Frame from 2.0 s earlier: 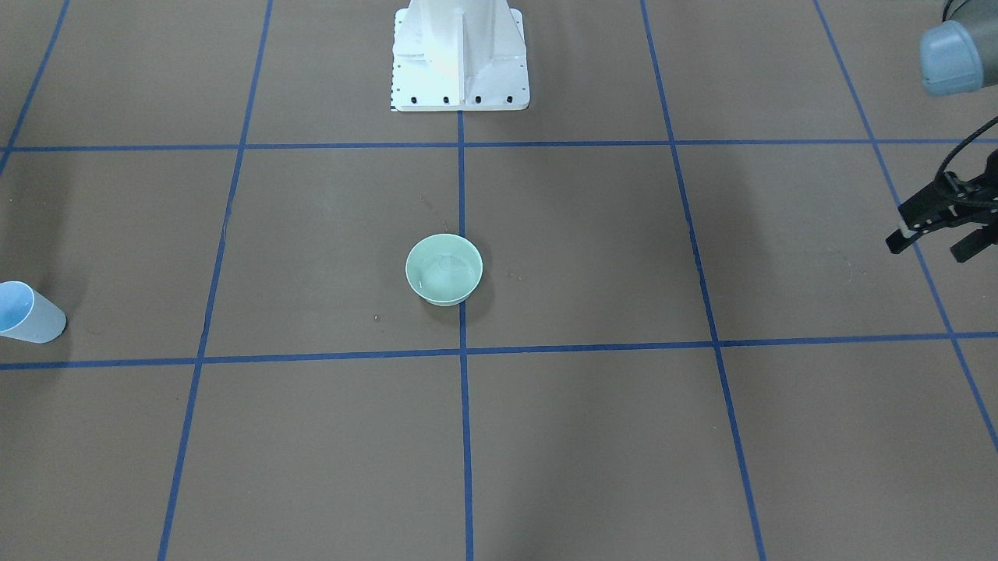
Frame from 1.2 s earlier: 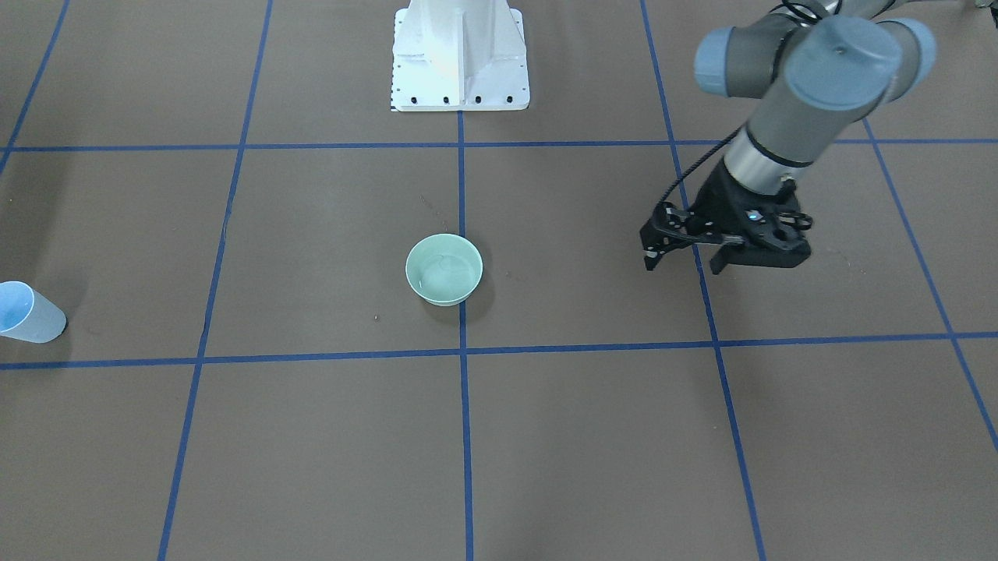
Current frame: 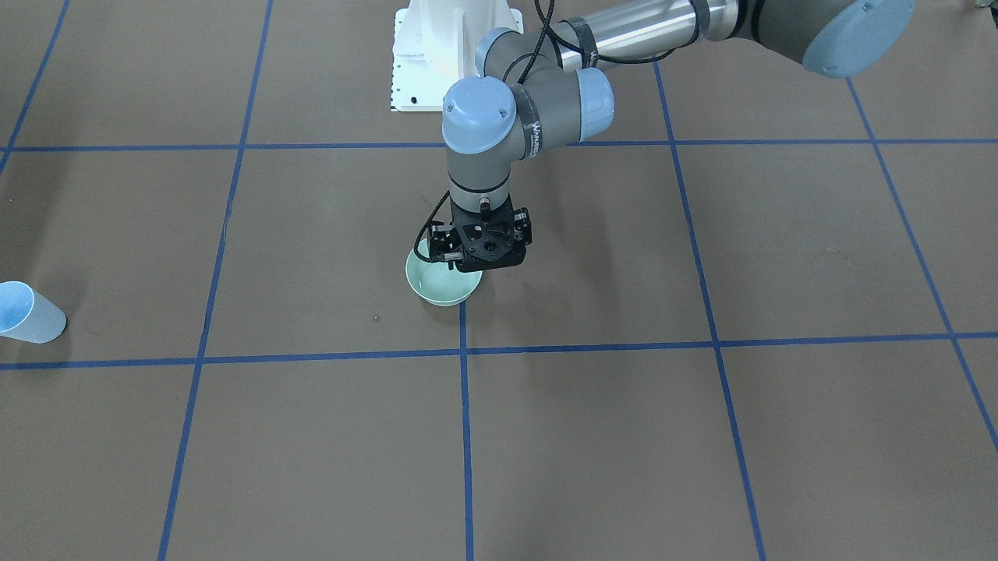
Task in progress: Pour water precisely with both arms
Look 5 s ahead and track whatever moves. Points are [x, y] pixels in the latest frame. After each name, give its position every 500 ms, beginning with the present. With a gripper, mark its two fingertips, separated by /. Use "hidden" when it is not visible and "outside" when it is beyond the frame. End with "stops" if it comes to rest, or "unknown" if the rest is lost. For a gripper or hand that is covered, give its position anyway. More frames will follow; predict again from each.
pale green bowl: [444, 270] [444, 270] [444, 270] [444, 270] [444, 270] [444, 270] [444, 270] [444, 273] [443, 276] [496, 282] [582, 291]
robot's left gripper: [502, 258]/[448, 265] [497, 265]/[451, 269] [481, 269]/[461, 270] [478, 270]/[462, 271] [478, 269]/[462, 269] [482, 274]/[465, 274] [479, 282]/[465, 281] [468, 277]/[467, 276] [470, 277]/[468, 276] [488, 289]/[487, 289] [595, 301]/[593, 301]

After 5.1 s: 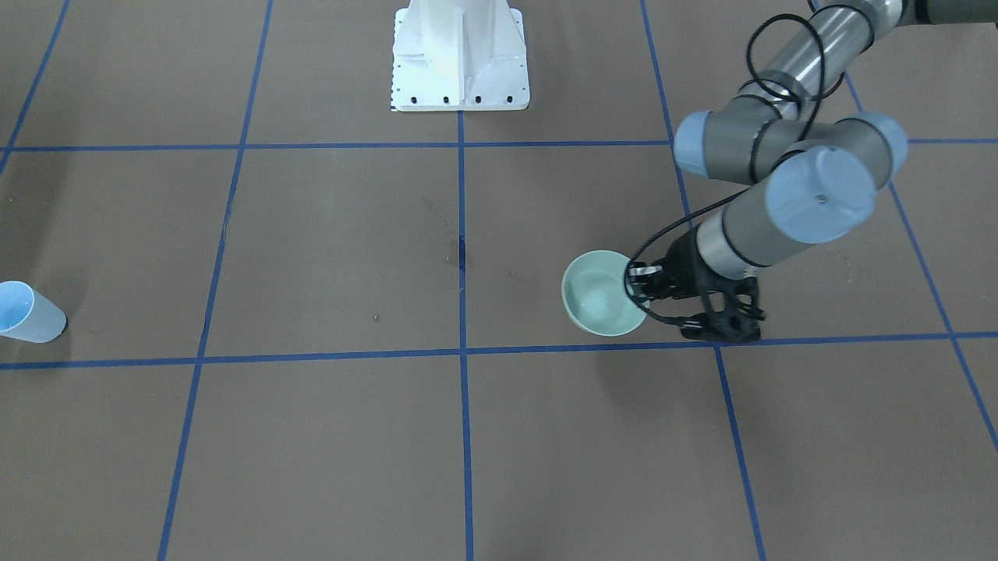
pale green bowl: [605, 293] [713, 261] [761, 244] [775, 237] [790, 229] [765, 233] [757, 236] stops
robot's left gripper: [639, 299]/[637, 299] [756, 275]/[755, 275] [805, 242]/[804, 241] [822, 232]/[821, 232] [814, 239]/[813, 238] [784, 244]/[783, 243] [788, 245]/[769, 241] [822, 240]/[778, 230] [915, 243]/[864, 232] outside/[979, 211] outside

